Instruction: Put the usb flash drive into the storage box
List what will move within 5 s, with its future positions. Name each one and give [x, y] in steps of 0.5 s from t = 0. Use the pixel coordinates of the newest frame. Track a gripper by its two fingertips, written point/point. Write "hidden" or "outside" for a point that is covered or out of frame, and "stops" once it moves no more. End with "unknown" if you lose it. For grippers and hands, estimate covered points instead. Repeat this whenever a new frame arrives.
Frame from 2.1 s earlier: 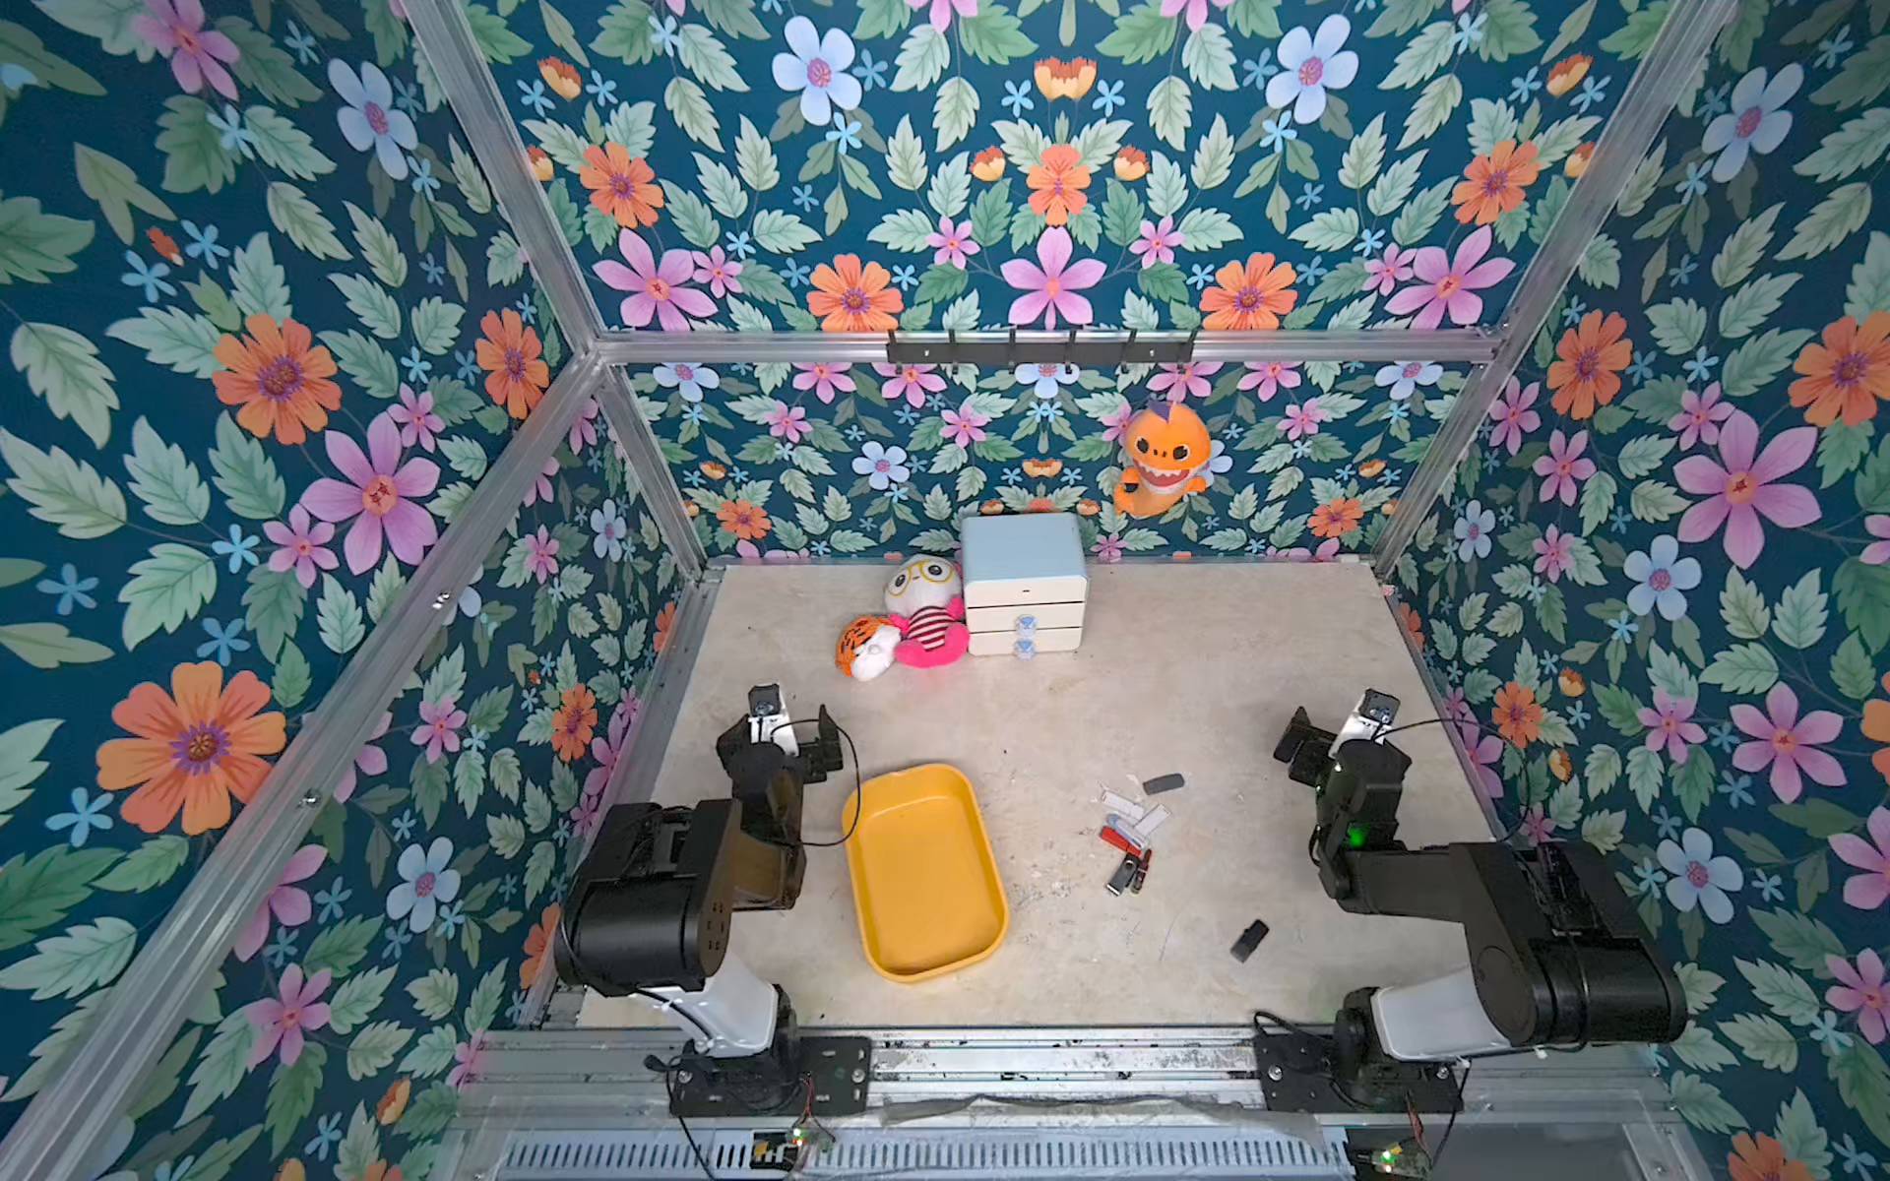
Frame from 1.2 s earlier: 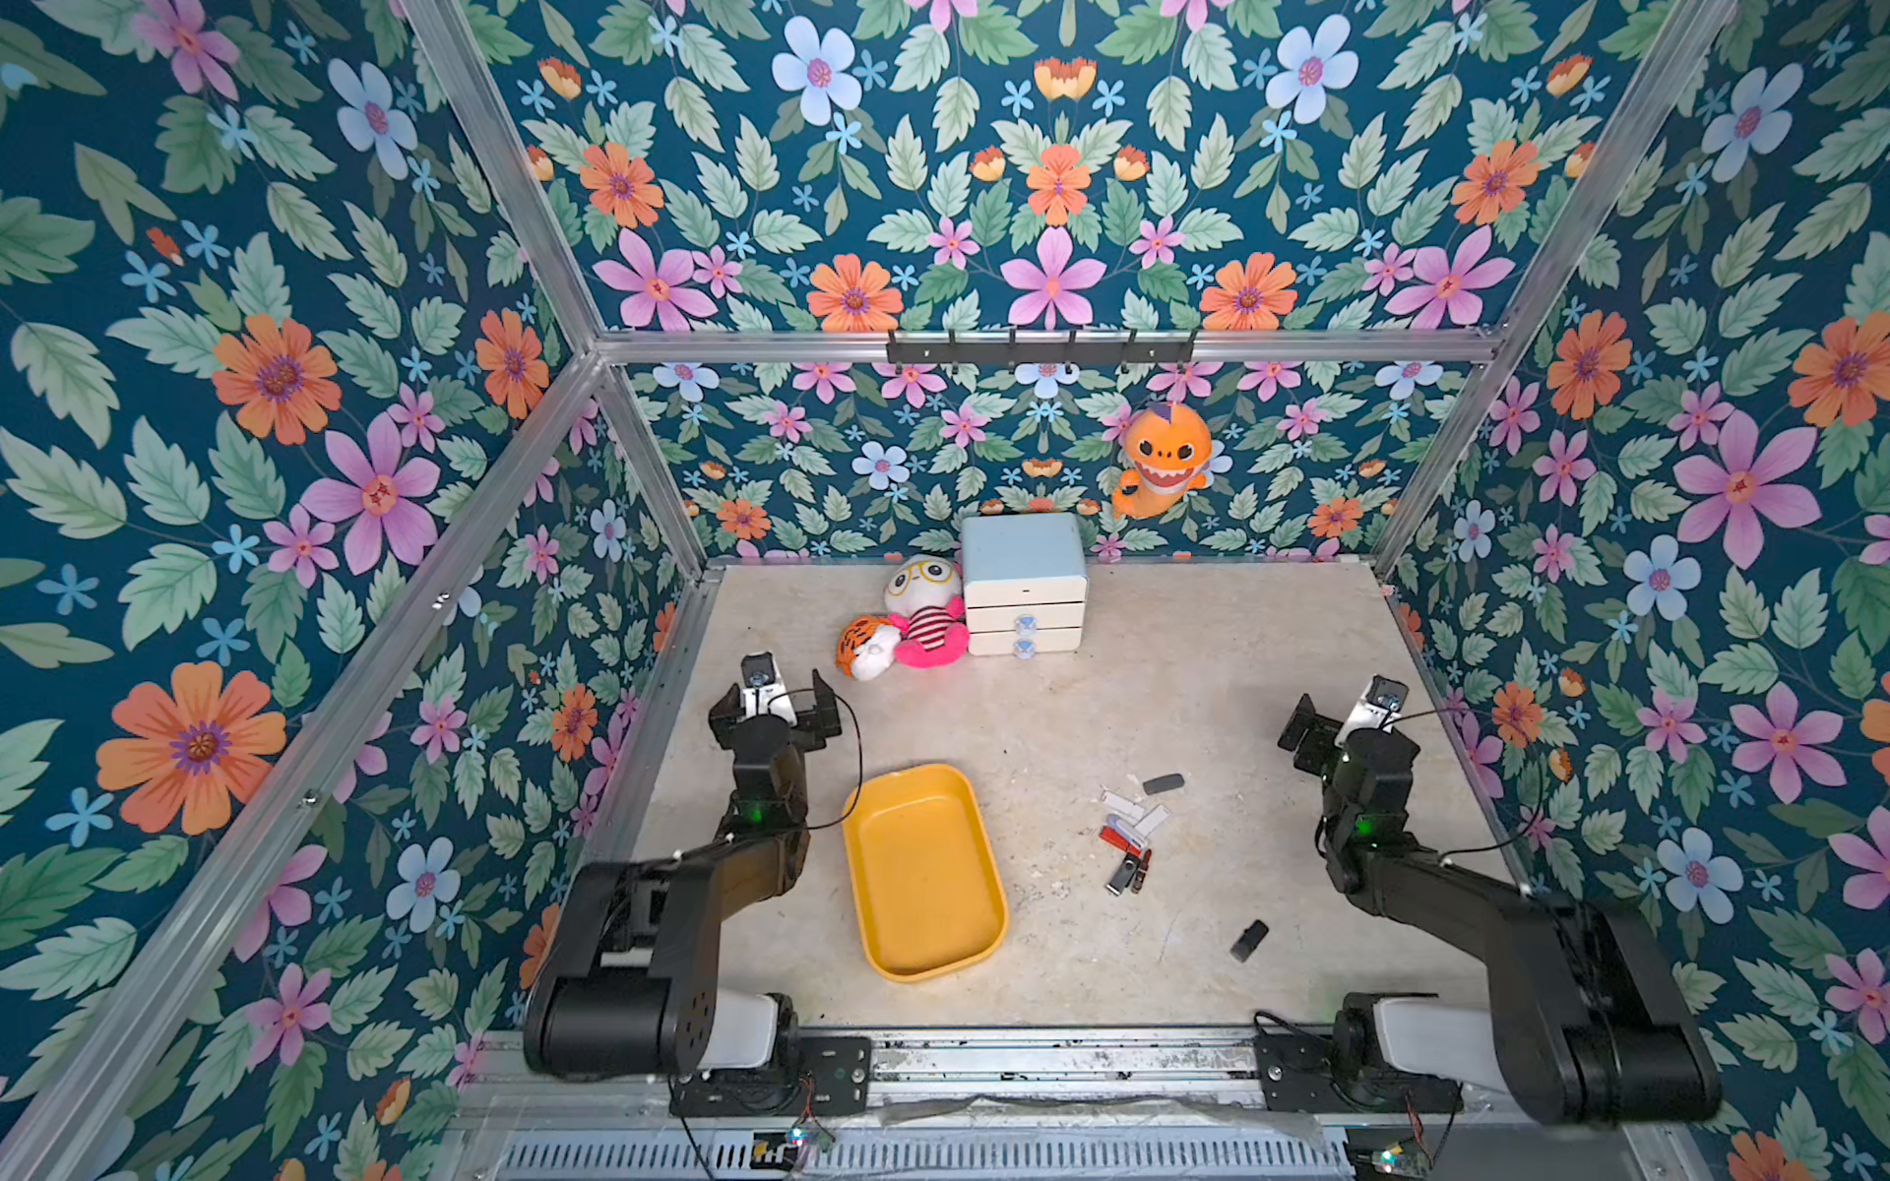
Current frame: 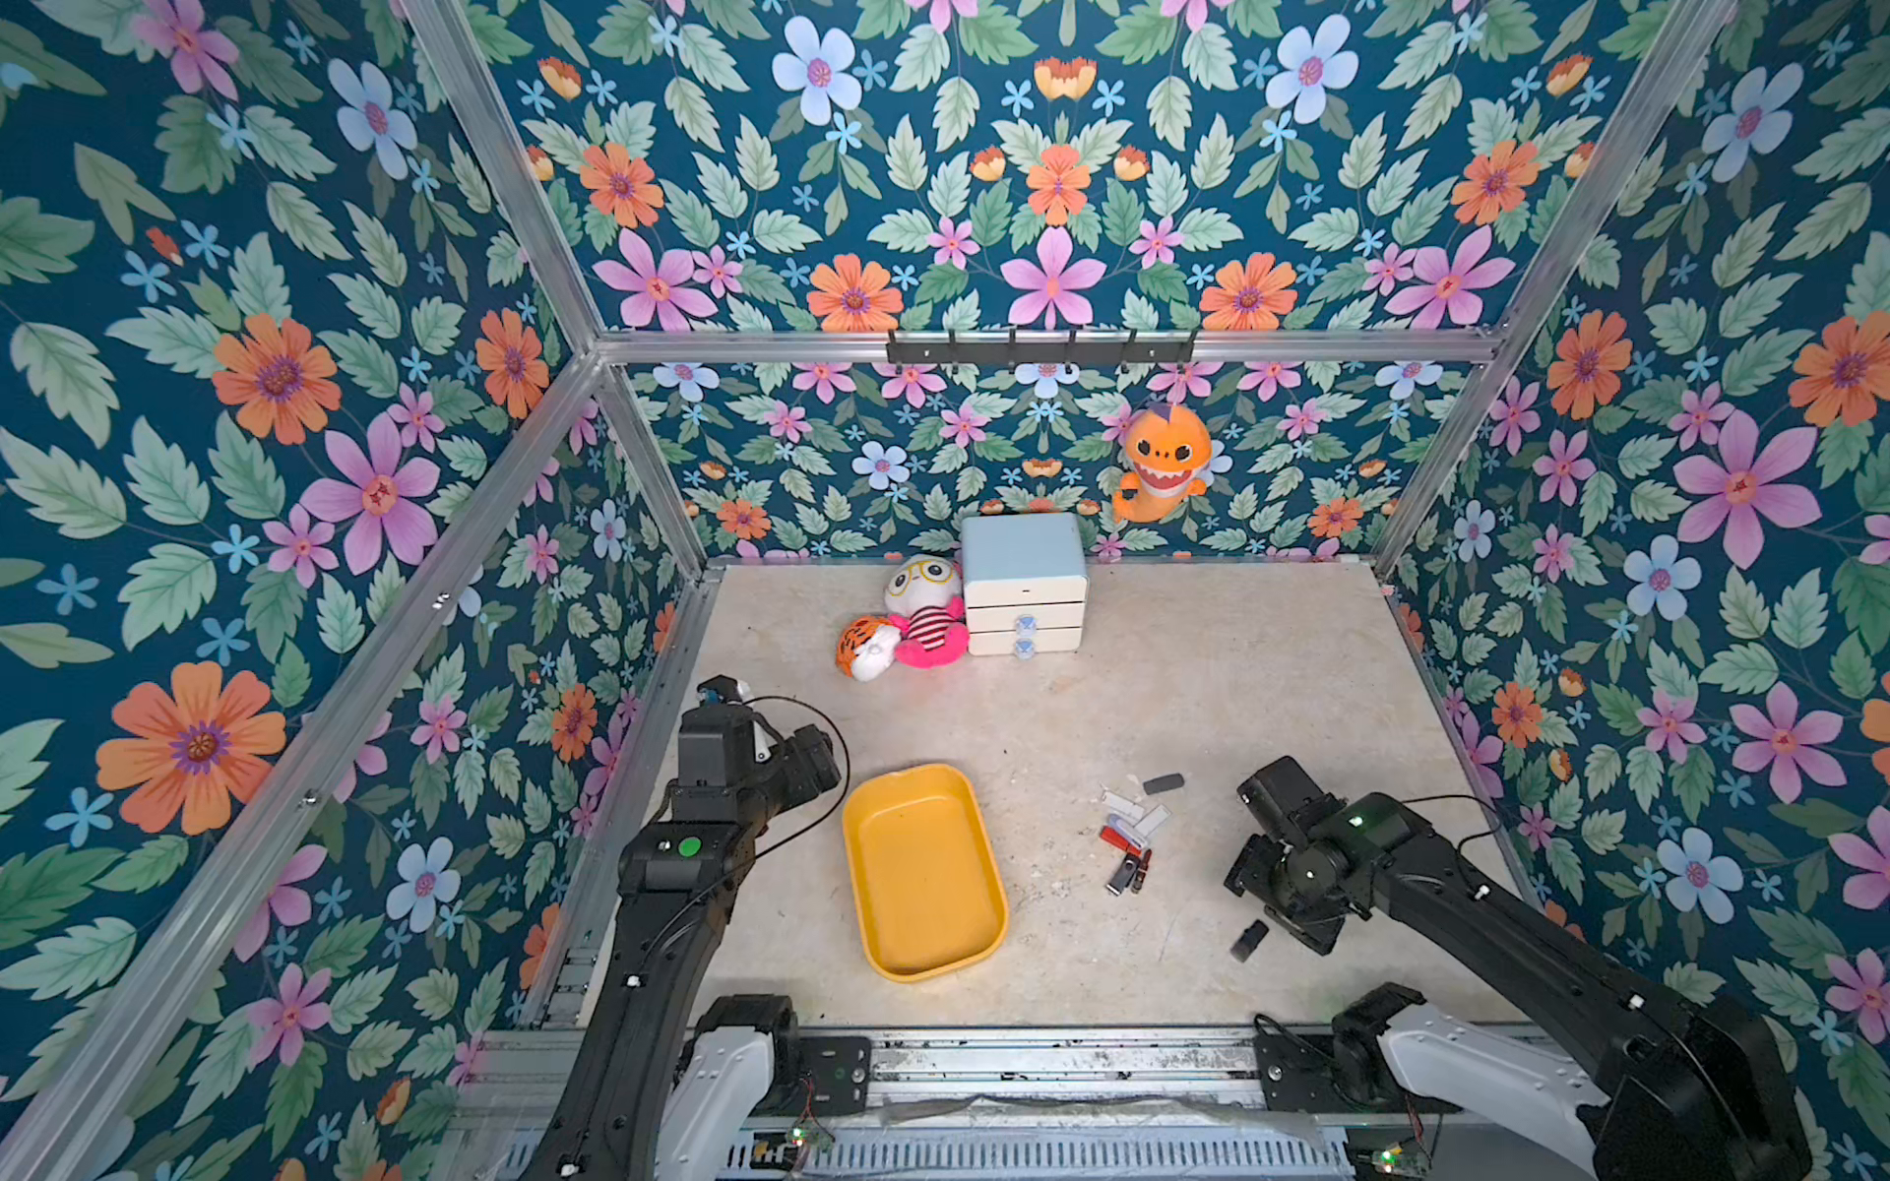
black USB flash drive: [1249, 939] [1249, 939] [1249, 939] [1243, 930] [1196, 877] [1035, 810] [940, 817] [972, 807] stops
left gripper: [797, 741]/[830, 768] [798, 741]/[831, 768] [800, 741]/[833, 768] [800, 741]/[833, 768] [798, 740]/[831, 766] [790, 736]/[822, 763] [780, 738]/[810, 767] [780, 738]/[809, 768] [781, 738]/[811, 768] [822, 743]/[844, 776] [896, 751]/[903, 793]
right gripper: [1232, 889]/[1320, 948] [1231, 914]/[1286, 957] [1230, 925]/[1265, 950] [1234, 921]/[1255, 939] [1187, 869]/[1208, 885] [1026, 802]/[1047, 812] [931, 811]/[951, 815] [963, 804]/[984, 807] [948, 806]/[978, 809] [1031, 812]/[1065, 823] [1192, 824]/[1222, 849]

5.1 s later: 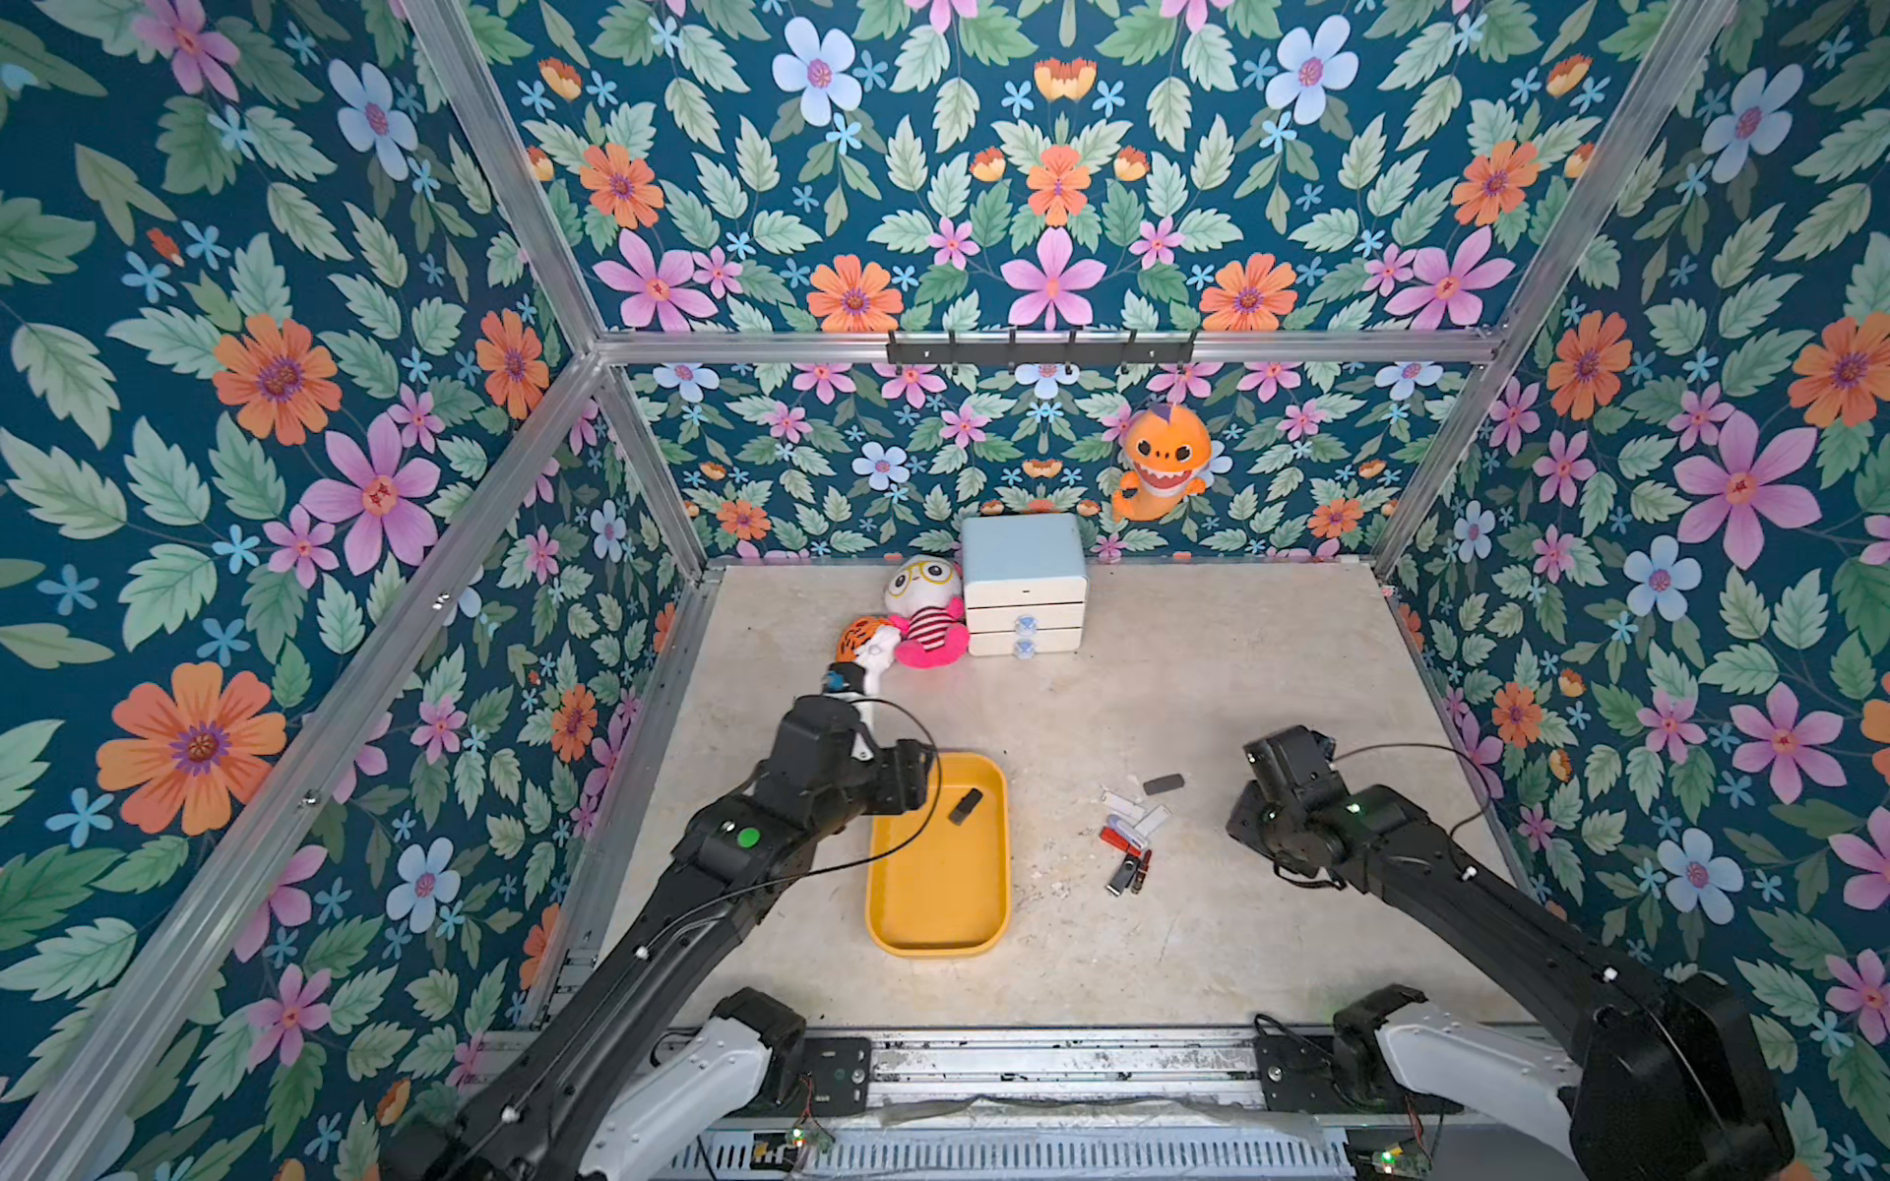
left gripper: [916, 753]/[918, 797] [1096, 774]/[1110, 791] [1137, 779]/[1155, 797] [1146, 785]/[1161, 806] [1148, 788]/[1164, 808] [1147, 790]/[1161, 808] [1148, 789]/[1160, 804] [1146, 792]/[1158, 807] [1149, 791]/[1161, 805] [1125, 778]/[1138, 791] [1011, 781]/[1026, 790]
right gripper: [1234, 827]/[1264, 856] [1264, 862]/[1294, 895] stops

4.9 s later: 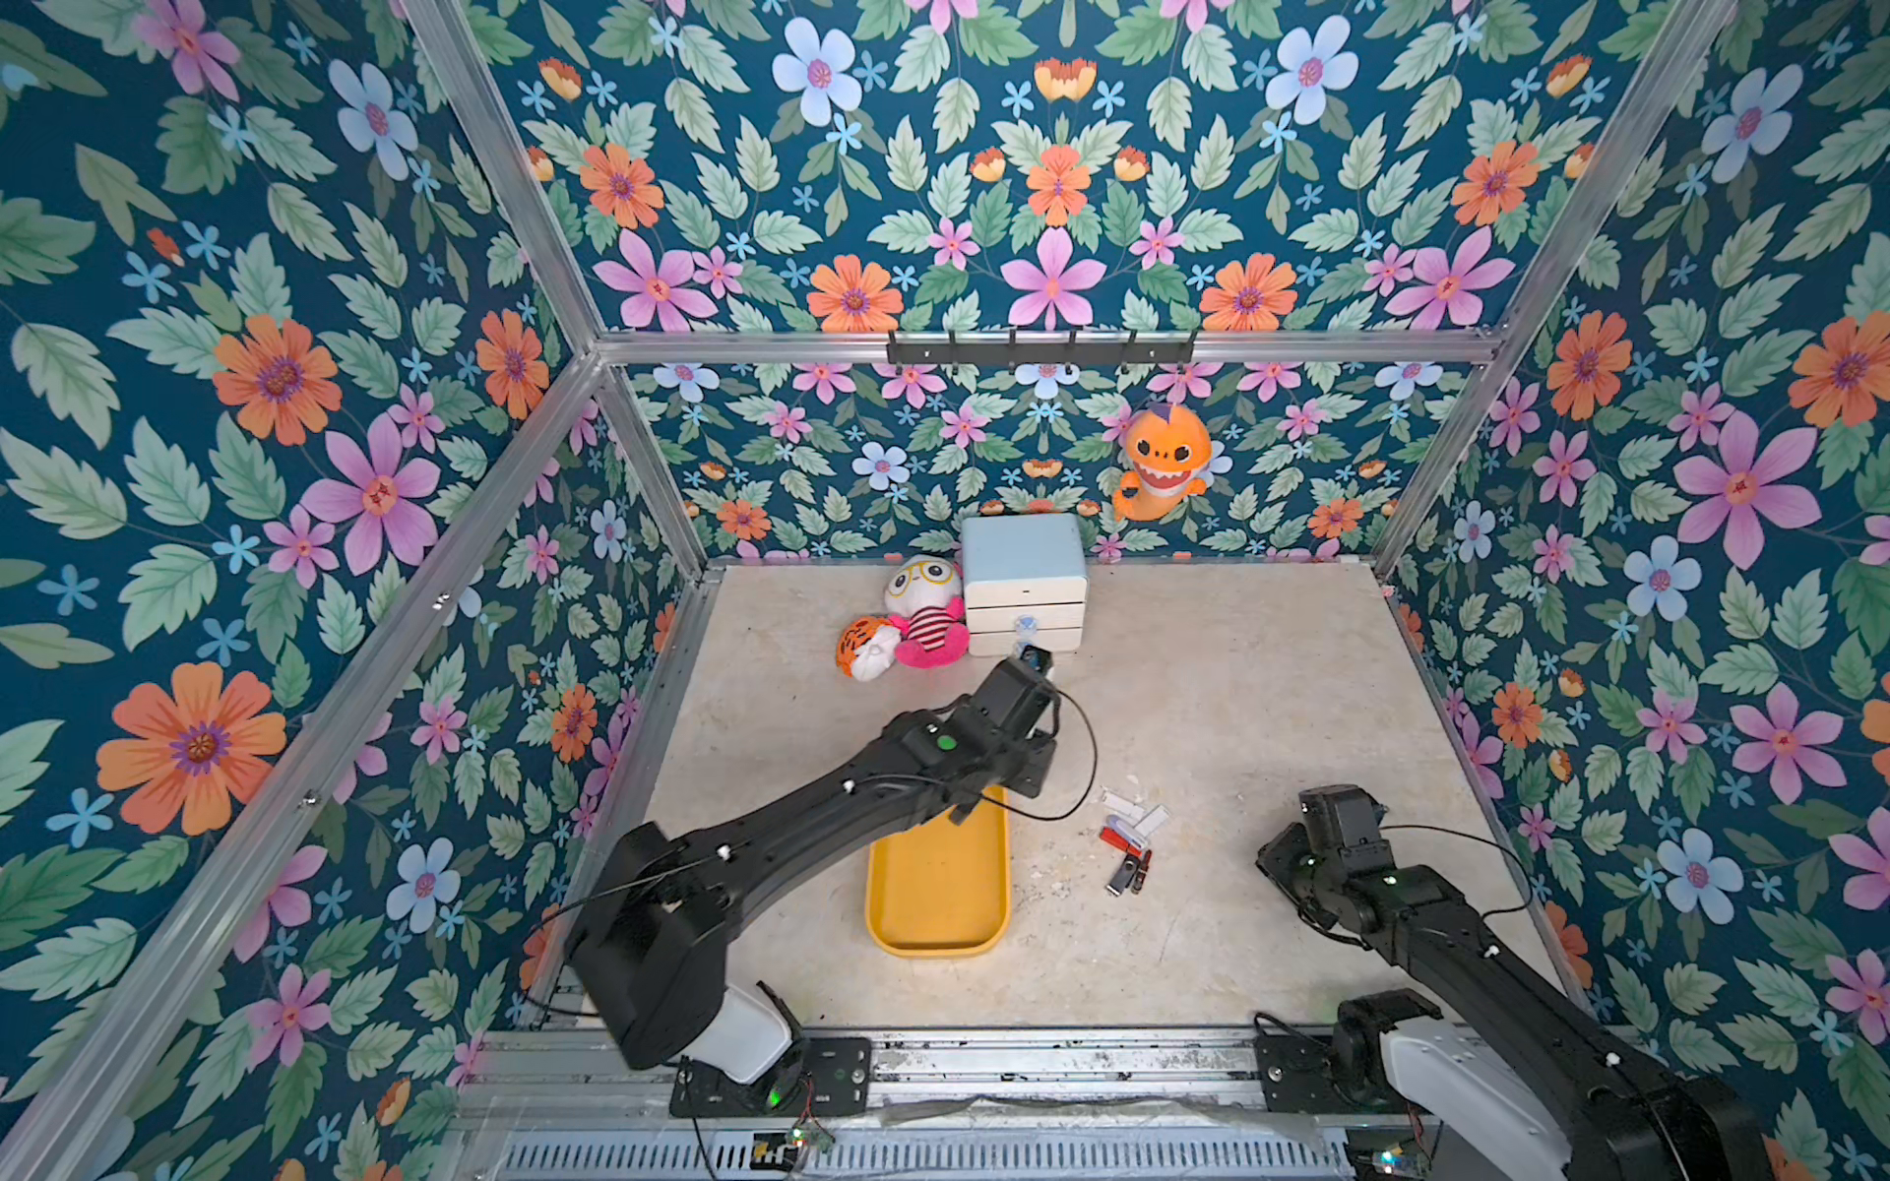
left gripper: [1019, 782]/[1034, 791] [981, 776]/[998, 783] [973, 751]/[989, 756] [974, 739]/[989, 745] [971, 736]/[985, 741] [969, 726]/[983, 732] [974, 720]/[988, 726] [981, 720]/[995, 726] [978, 714]/[993, 720] [976, 710]/[990, 716] [951, 725]/[965, 730]

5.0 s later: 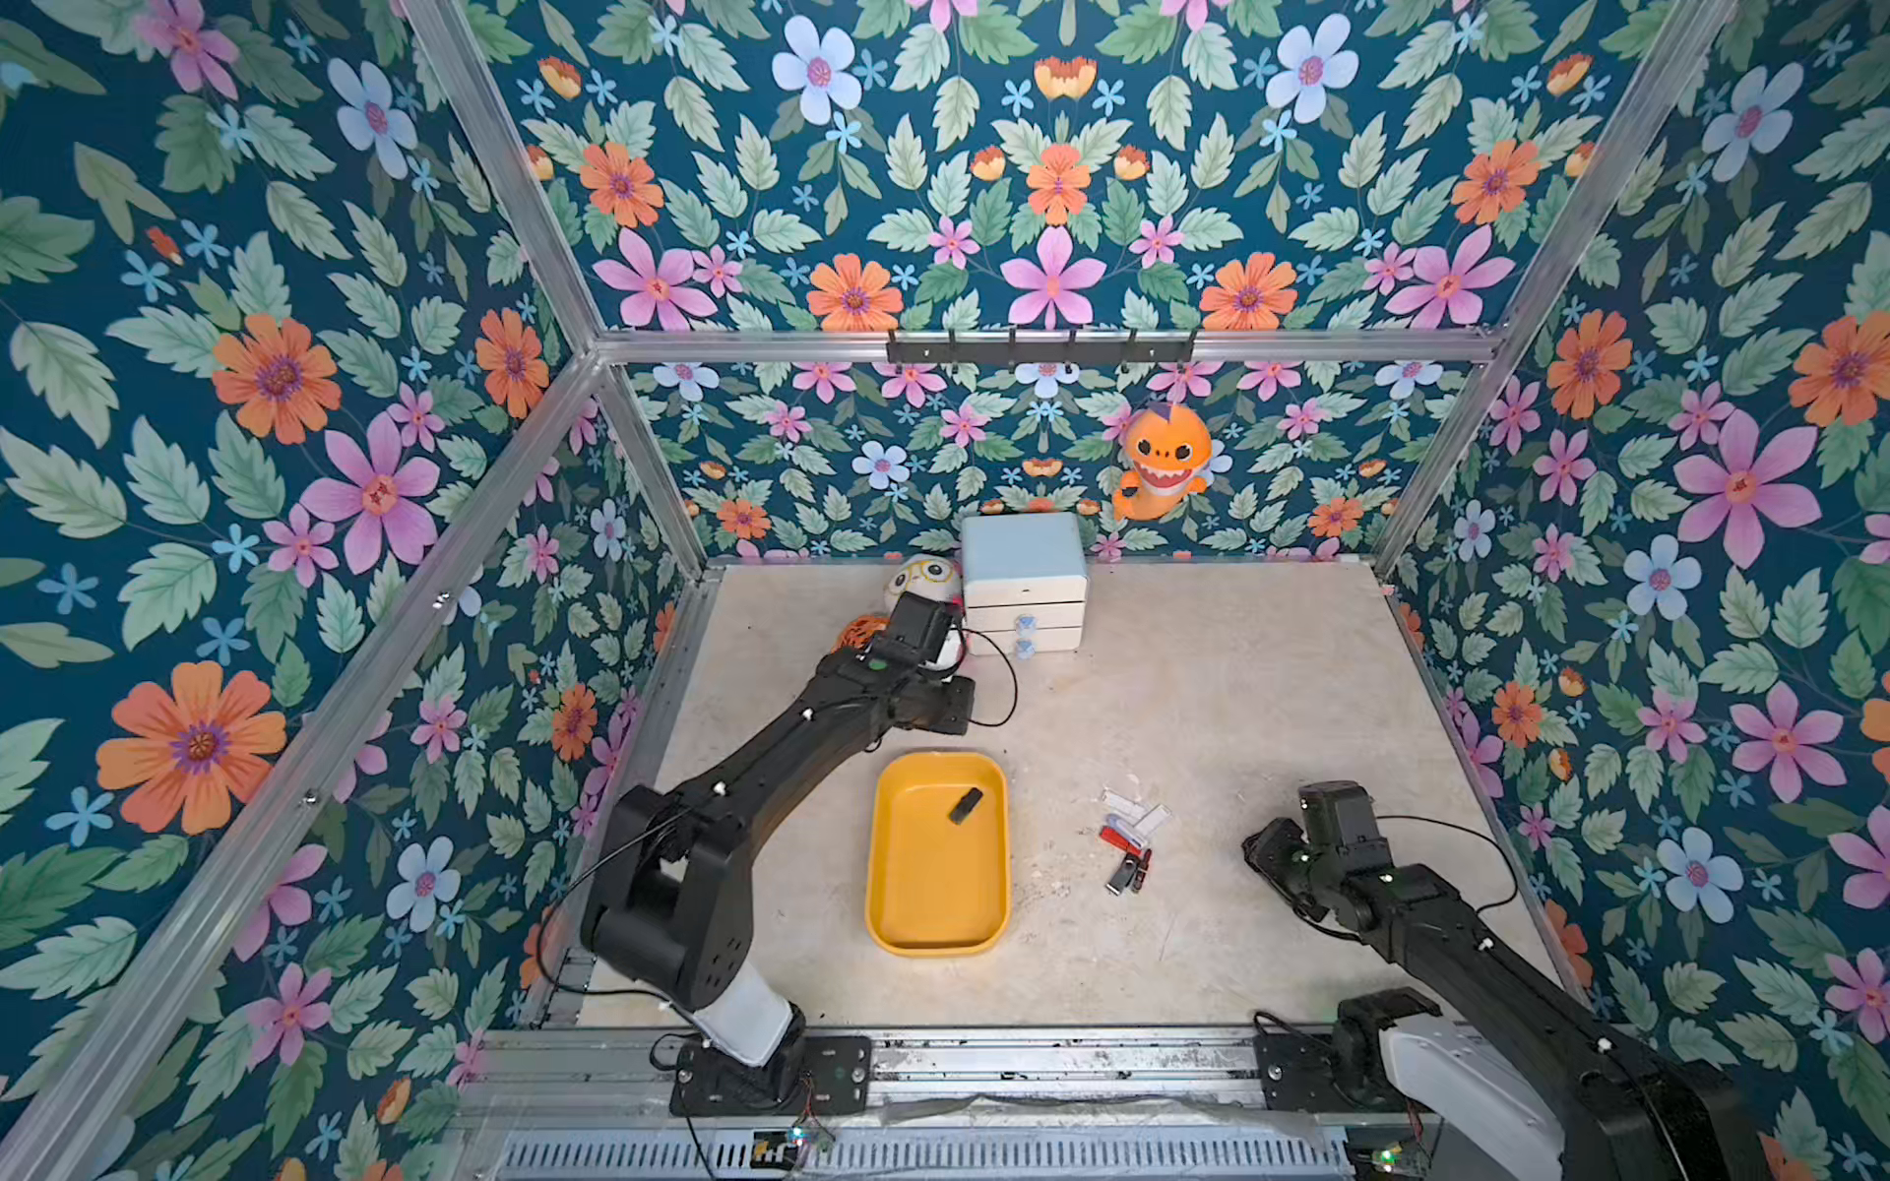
left gripper: [948, 726]/[963, 732] [938, 808]/[953, 808] [946, 819]/[961, 819] [946, 818]/[967, 818] [942, 818]/[969, 818] [926, 815]/[956, 816] [892, 830]/[918, 833] stops
right gripper: [1243, 850]/[1273, 883] [1243, 850]/[1273, 883] [1243, 850]/[1273, 883] [1243, 850]/[1273, 883] [1243, 850]/[1273, 883] [1220, 846]/[1249, 876] [1163, 836]/[1190, 859] [1141, 817]/[1172, 840] [1134, 816]/[1161, 833] [1137, 819]/[1157, 831] [1129, 805]/[1147, 817]

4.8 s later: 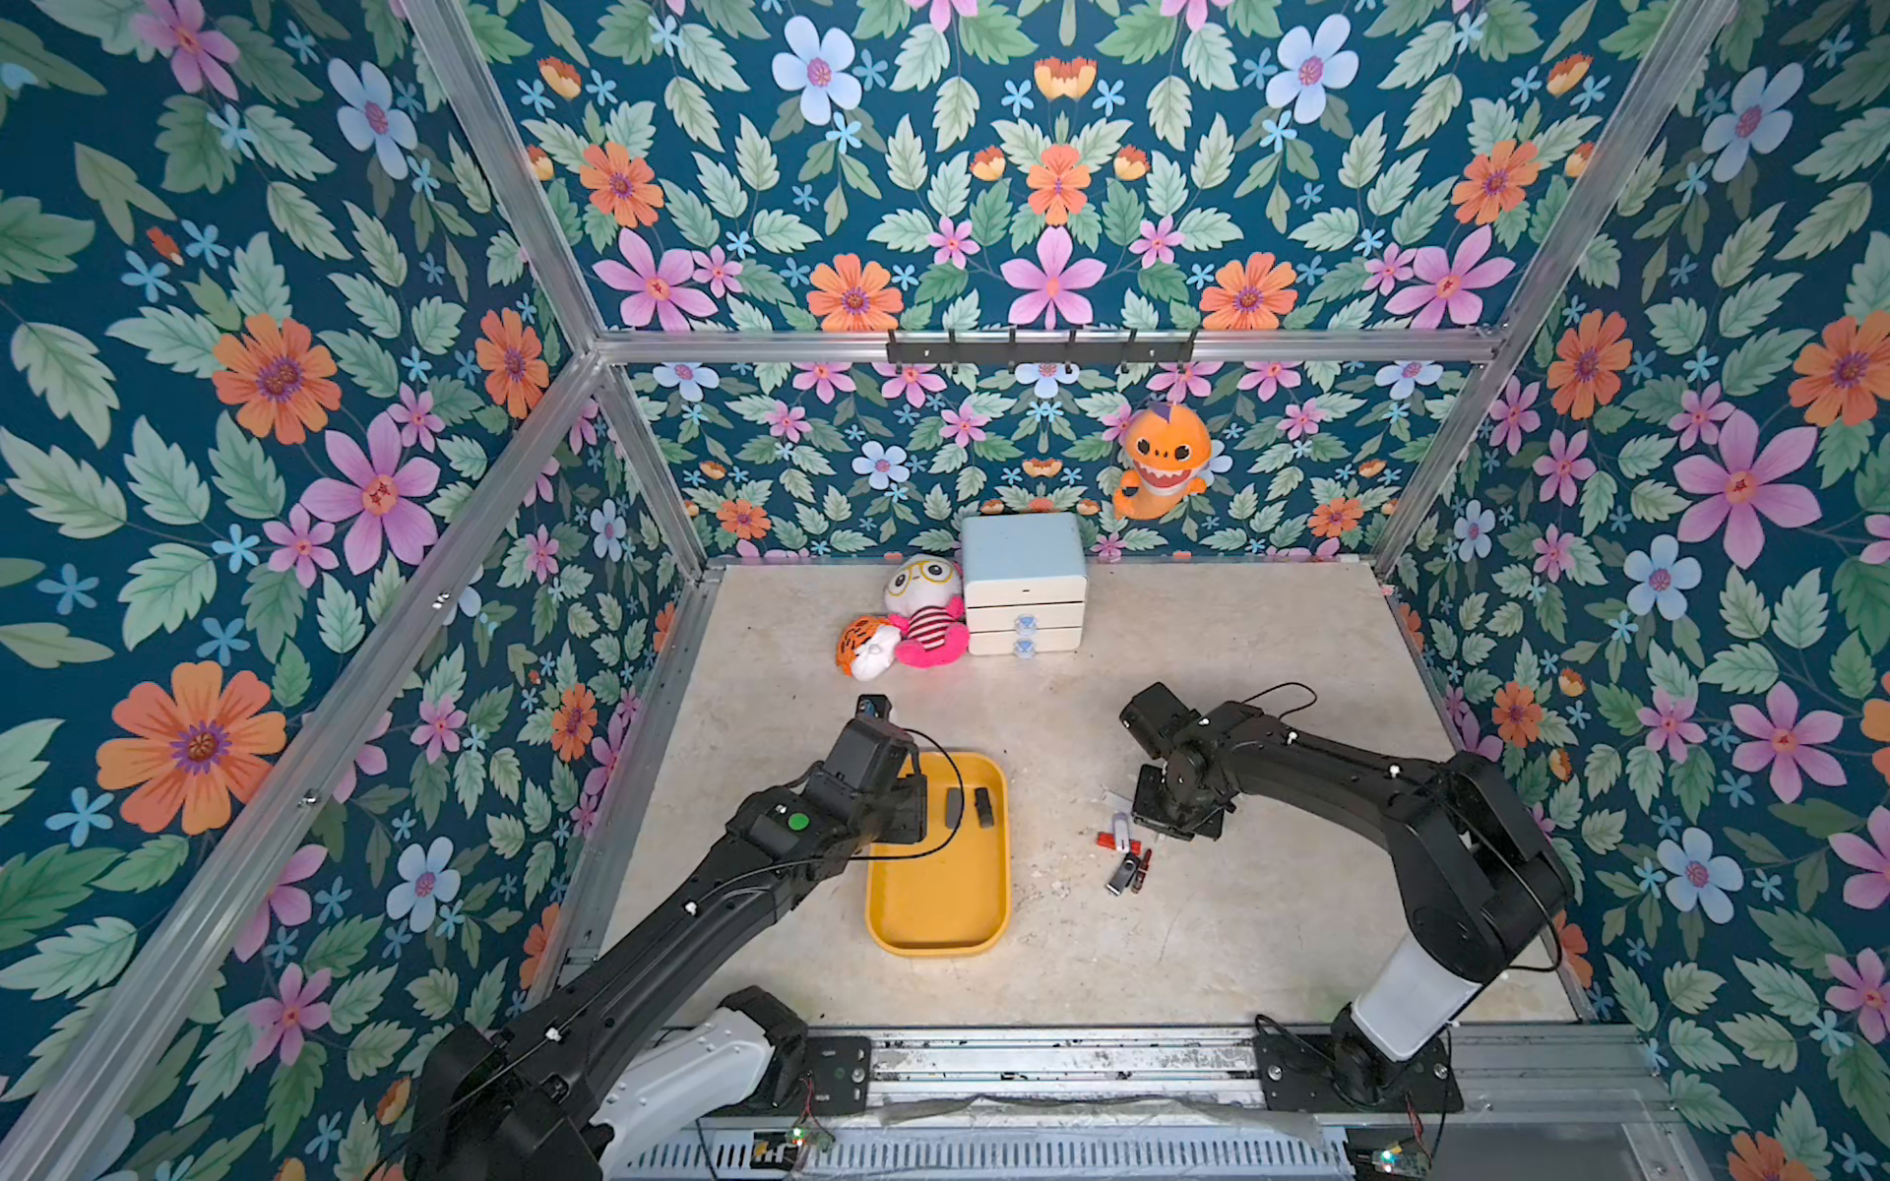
white USB flash drive: [1155, 821] hidden hidden hidden hidden hidden [927, 815] hidden hidden hidden hidden
left gripper: [898, 833]/[924, 836] [883, 824]/[910, 827] [824, 806]/[854, 800] [827, 806]/[856, 800] [830, 806]/[859, 800] [837, 808]/[866, 802] [853, 814]/[883, 808] [1013, 829]/[1042, 828] [1099, 827]/[1128, 827] [1122, 809]/[1152, 812] [1125, 809]/[1158, 818]
right gripper: [1146, 815]/[1163, 827] [1096, 785]/[1113, 797] [924, 803]/[942, 812] [916, 814]/[934, 820] [913, 815]/[936, 821] [946, 801]/[973, 813] [1036, 773]/[1058, 792] [1194, 824]/[1219, 850] [1237, 841]/[1264, 868] stops

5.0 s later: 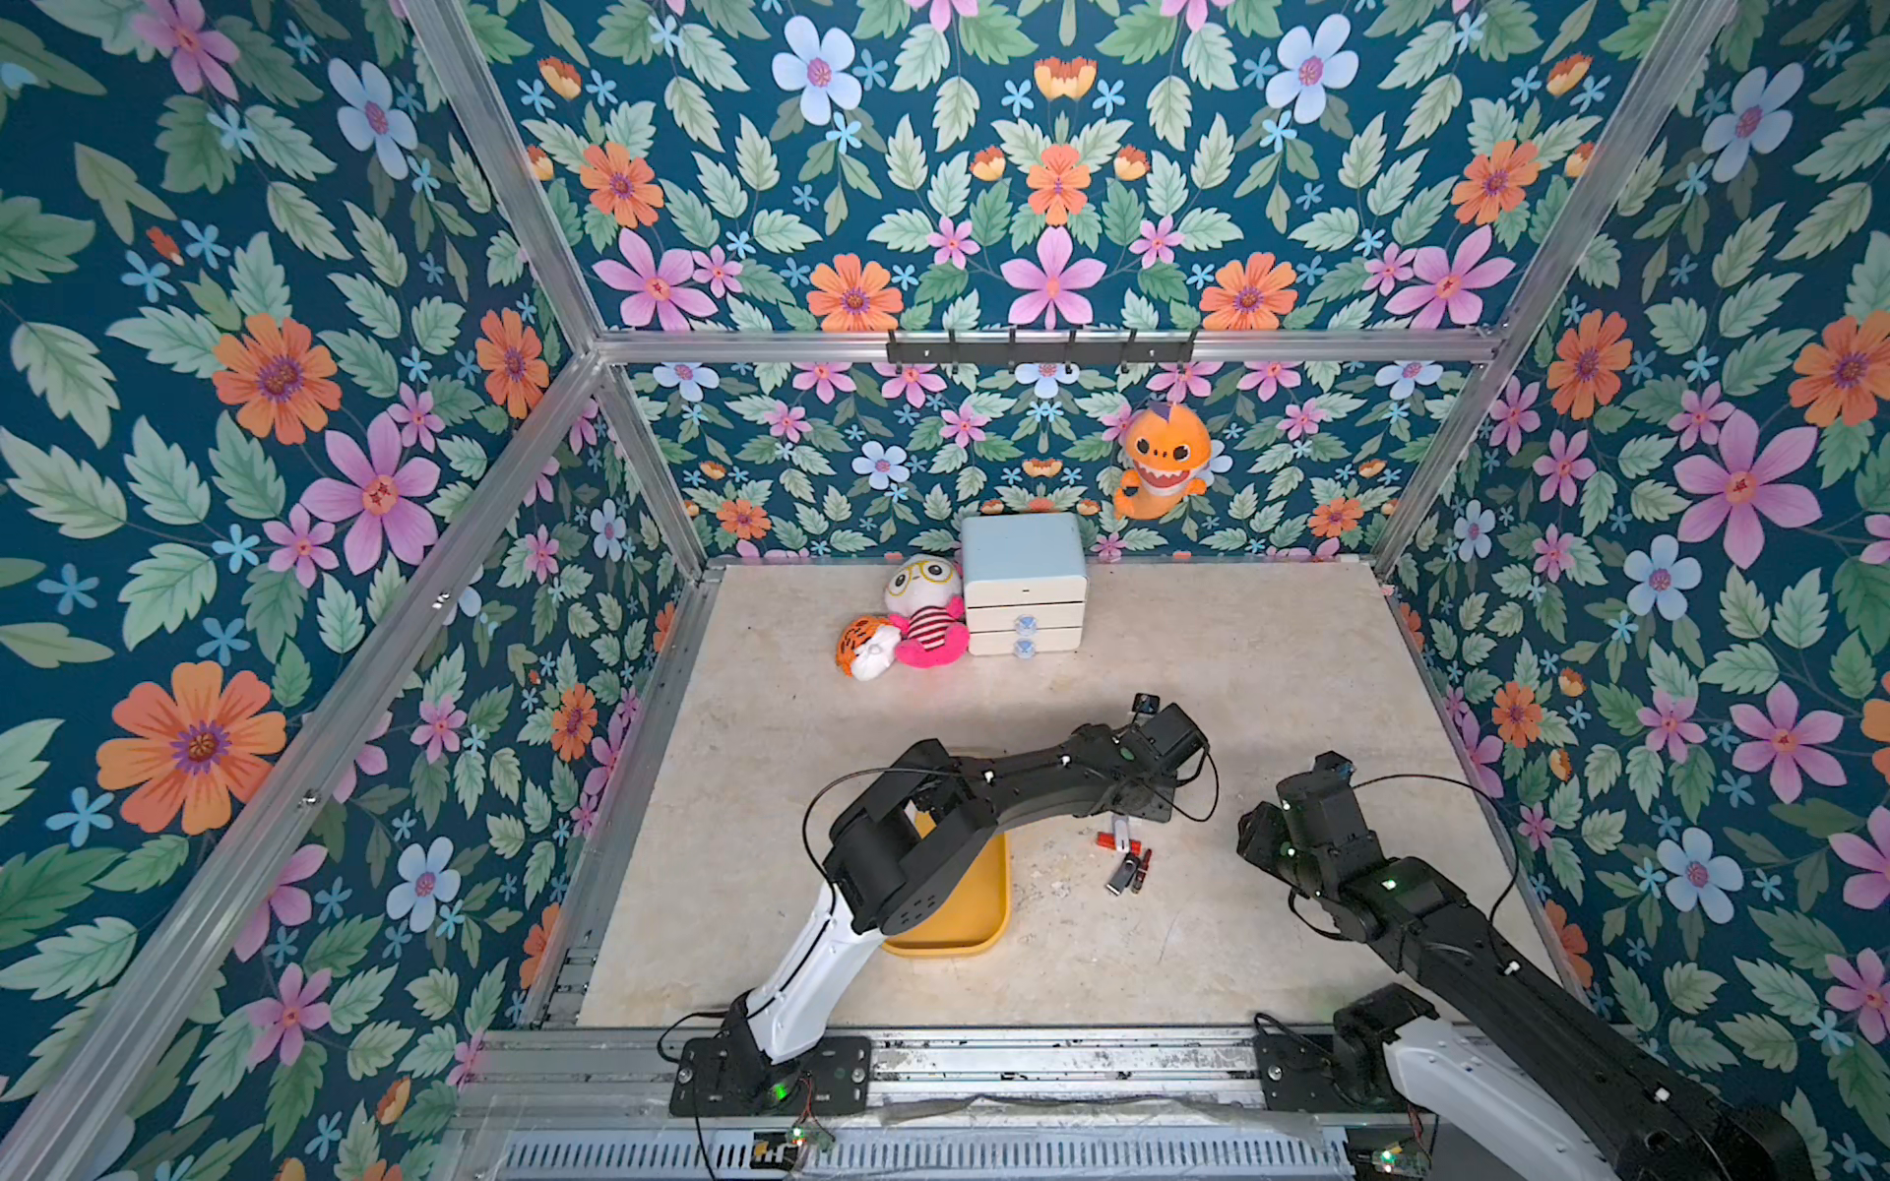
left gripper: [1125, 809]/[1158, 818] [1130, 816]/[1151, 822] [1107, 806]/[1125, 812] [1074, 789]/[1092, 795] [918, 838]/[936, 841] [904, 828]/[922, 831] [901, 821]/[919, 824] [898, 818]/[924, 821] [901, 796]/[930, 799] [894, 829]/[923, 832] [892, 839]/[921, 841]
right gripper: [1237, 841]/[1264, 868] [1237, 841]/[1264, 868] [1237, 841]/[1264, 868] [1237, 841]/[1264, 868] [1237, 841]/[1264, 868] [1237, 841]/[1264, 868] [1237, 841]/[1264, 868] [1237, 841]/[1264, 868] [1235, 836]/[1261, 863] [1150, 829]/[1162, 858] [1111, 822]/[1120, 852]

